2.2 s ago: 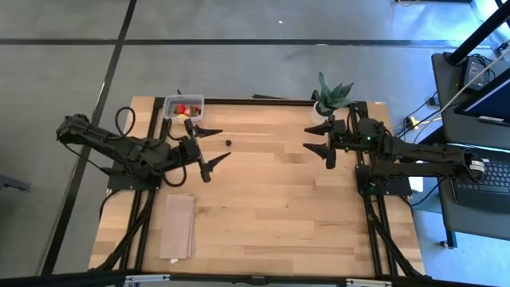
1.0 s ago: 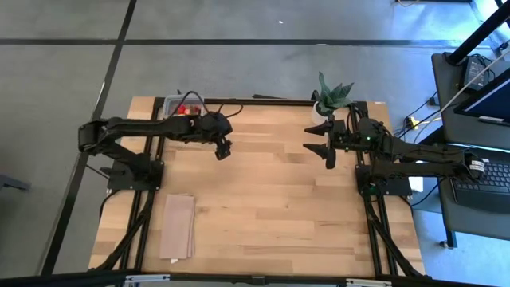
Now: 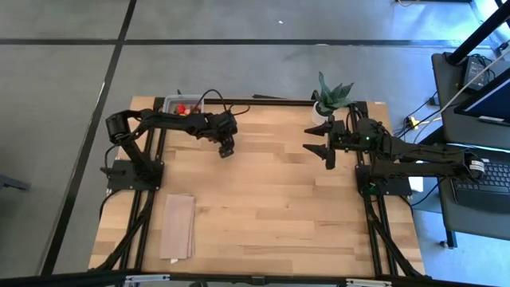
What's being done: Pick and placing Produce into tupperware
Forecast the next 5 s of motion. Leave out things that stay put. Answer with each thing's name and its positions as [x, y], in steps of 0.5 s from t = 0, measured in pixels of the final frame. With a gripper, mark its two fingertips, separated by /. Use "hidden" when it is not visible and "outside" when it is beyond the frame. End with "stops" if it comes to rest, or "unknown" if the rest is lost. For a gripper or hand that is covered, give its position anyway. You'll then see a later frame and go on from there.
robot's left gripper: [226, 133]/[231, 146] [226, 132]/[231, 144] [225, 135]/[231, 146] [226, 138]/[230, 146] [227, 140]/[229, 145] [227, 141]/[229, 145] [225, 117]/[228, 122] [183, 92]/[188, 95] [186, 104]/[191, 107] [190, 104]/[195, 108] [210, 83]/[215, 89]
robot's right gripper: [303, 145]/[304, 131] [303, 143]/[305, 129] [303, 143]/[305, 129] [303, 143]/[305, 129] [303, 143]/[305, 129] [303, 143]/[305, 129] [303, 143]/[305, 129] [303, 143]/[305, 129] [303, 143]/[305, 129] [303, 143]/[305, 129] [304, 129]/[309, 114]

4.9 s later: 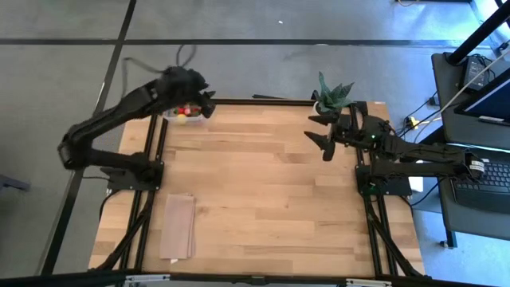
robot's left gripper: [208, 86]/[213, 92] [198, 81]/[203, 89] [178, 94]/[183, 102] [180, 110]/[185, 117] [182, 117]/[187, 122] [186, 119]/[191, 125] [190, 122]/[195, 127] stops
robot's right gripper: [305, 132]/[308, 118] [311, 96]/[321, 81] [336, 104]/[349, 94] [326, 126]/[334, 116] [326, 129]/[333, 119] [328, 129]/[336, 119] [328, 129]/[335, 119] [323, 137]/[330, 127] stops

